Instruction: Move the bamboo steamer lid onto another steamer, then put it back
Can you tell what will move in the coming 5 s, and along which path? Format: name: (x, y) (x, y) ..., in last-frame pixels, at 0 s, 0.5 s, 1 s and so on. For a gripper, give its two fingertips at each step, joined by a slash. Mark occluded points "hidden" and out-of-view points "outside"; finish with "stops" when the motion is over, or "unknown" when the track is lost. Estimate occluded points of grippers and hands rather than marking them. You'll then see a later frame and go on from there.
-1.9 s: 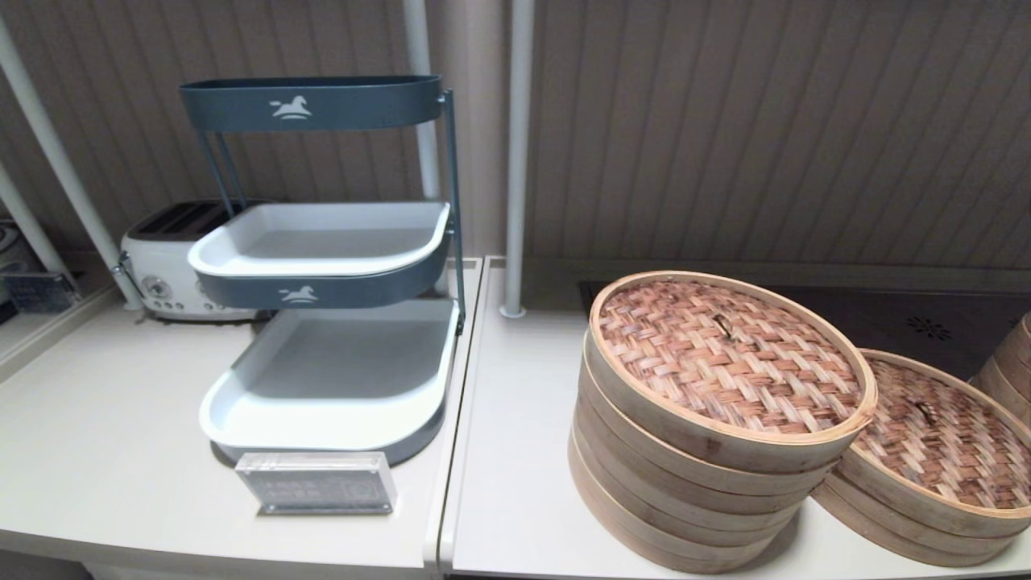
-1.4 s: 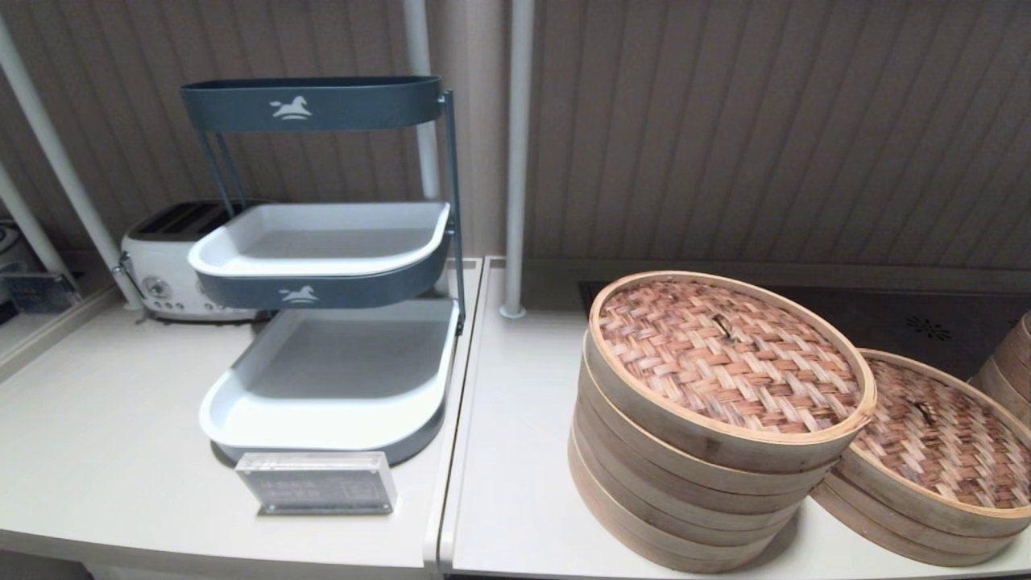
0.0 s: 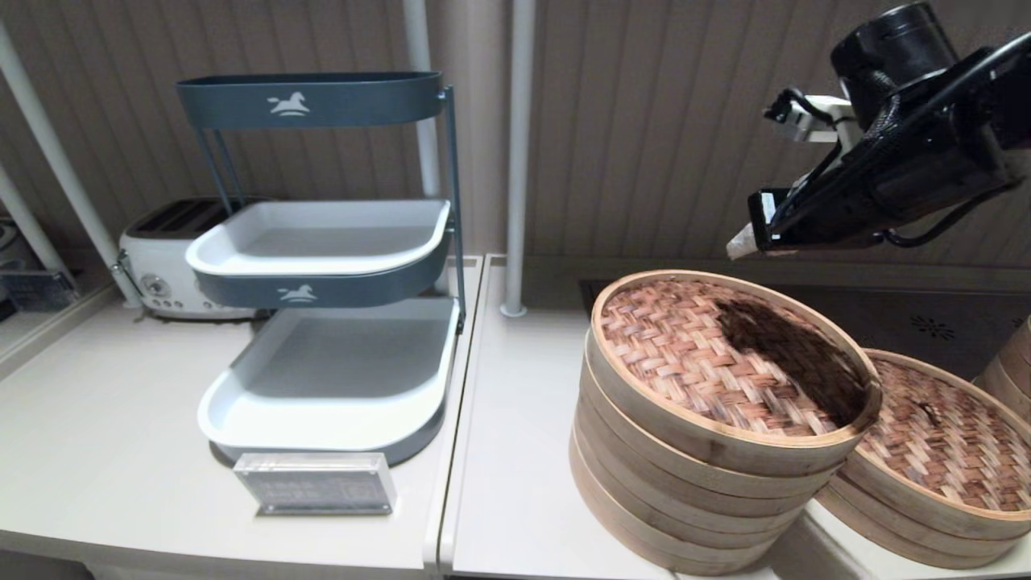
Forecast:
woven bamboo steamer lid: (733, 369) (733, 369) (733, 369) (733, 369) (733, 369) (733, 369) (737, 369) (749, 368) stops
right gripper: (728, 255)/(765, 253) (697, 277)/(740, 275) (670, 298)/(719, 295) (671, 307)/(719, 304) (671, 316)/(720, 314) (675, 320)/(722, 318) (687, 321)/(720, 319) (704, 324)/(720, 322) (708, 324)/(727, 323) (701, 323)/(736, 320) (694, 321)/(745, 318)

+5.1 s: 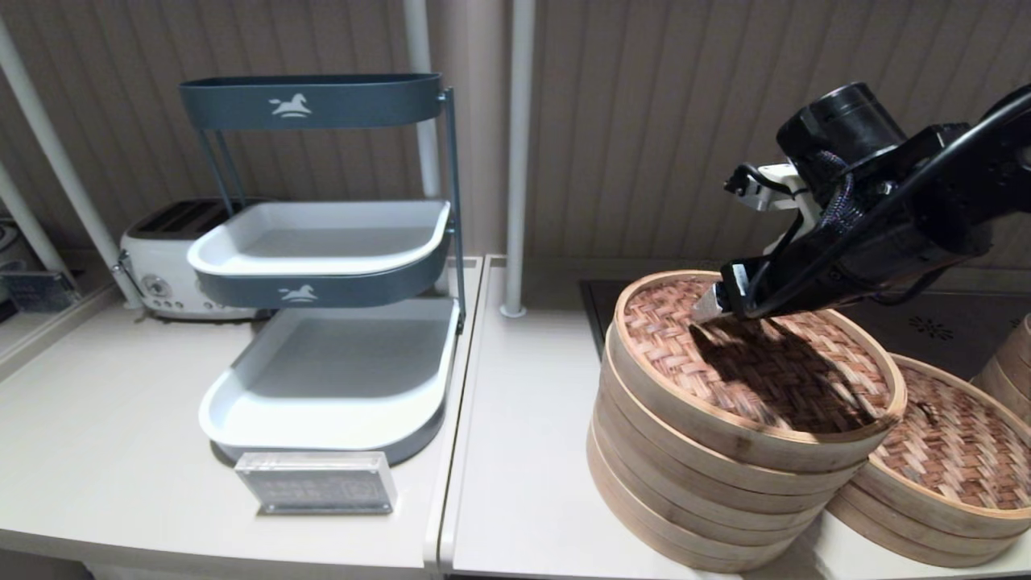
woven bamboo steamer lid: (757, 367) (757, 367) (757, 367) (757, 367) (757, 367) (758, 364) (764, 349) (791, 332) (846, 322) (902, 313) (972, 323)
right gripper: (693, 321)/(746, 317) (694, 324)/(749, 322) (701, 326)/(752, 327) (713, 328)/(750, 329) (730, 330)/(746, 330) (739, 321)/(749, 321) (748, 301)/(758, 302) (775, 281)/(785, 283) (834, 268)/(843, 271) (894, 257)/(903, 260) (967, 264)/(975, 267)

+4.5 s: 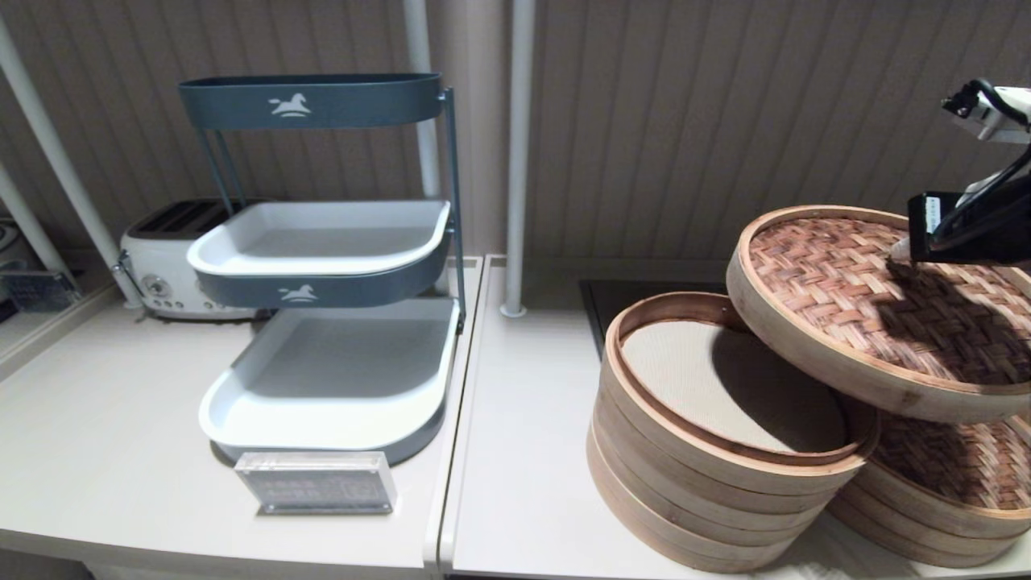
woven bamboo steamer lid: (897, 313) (970, 322) (999, 342) (1011, 357) (1010, 367) (991, 378) (976, 390) (960, 403) (950, 409) stops
right gripper: (889, 256)/(897, 259) (965, 262)/(973, 266) (992, 284)/(1000, 287) (1004, 300)/(1012, 303) (1004, 313)/(1012, 316) (986, 326)/(994, 330) (970, 340)/(978, 343) (952, 357)/(960, 360) (938, 366)/(946, 369) stops

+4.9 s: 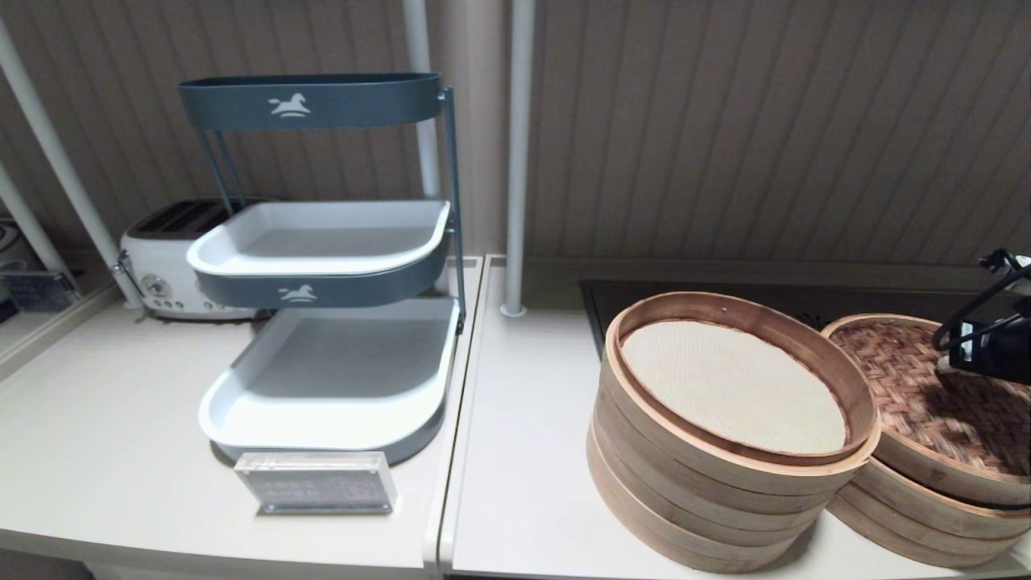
woven bamboo steamer lid: (949, 409) (950, 400) (950, 398) (947, 402) (945, 398) (947, 393) (949, 393) (950, 393) (952, 390) (957, 385) (956, 396)
right gripper: (936, 369)/(944, 372) (937, 363)/(946, 366) (935, 360)/(943, 363) (929, 362)/(937, 366) (925, 360)/(934, 364) (928, 354)/(936, 358) (930, 354)/(939, 357) (933, 353)/(941, 356) (934, 348)/(942, 351) (940, 343)/(948, 347) (941, 354)/(949, 358)

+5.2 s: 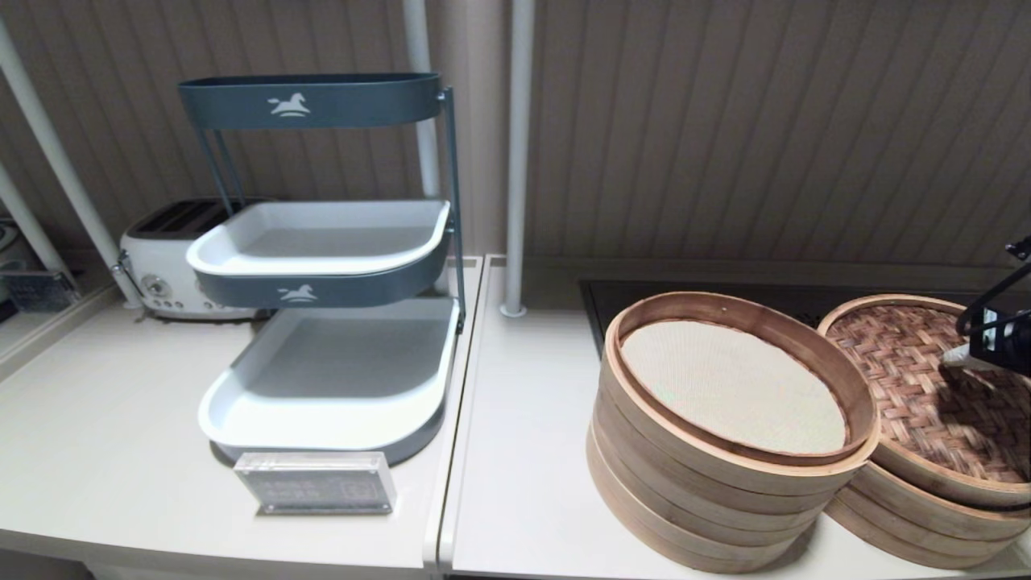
woven bamboo steamer lid: (955, 401) (950, 411) (946, 417) stops
right gripper: (941, 359)/(949, 362) (932, 372)/(940, 375) (926, 377)/(934, 380) (929, 380)/(937, 383) (930, 382)/(939, 386) (925, 380)/(951, 389) (924, 370)/(981, 391) (933, 356)/(992, 376) (945, 343)/(1005, 362) (978, 338)/(1027, 358) outside

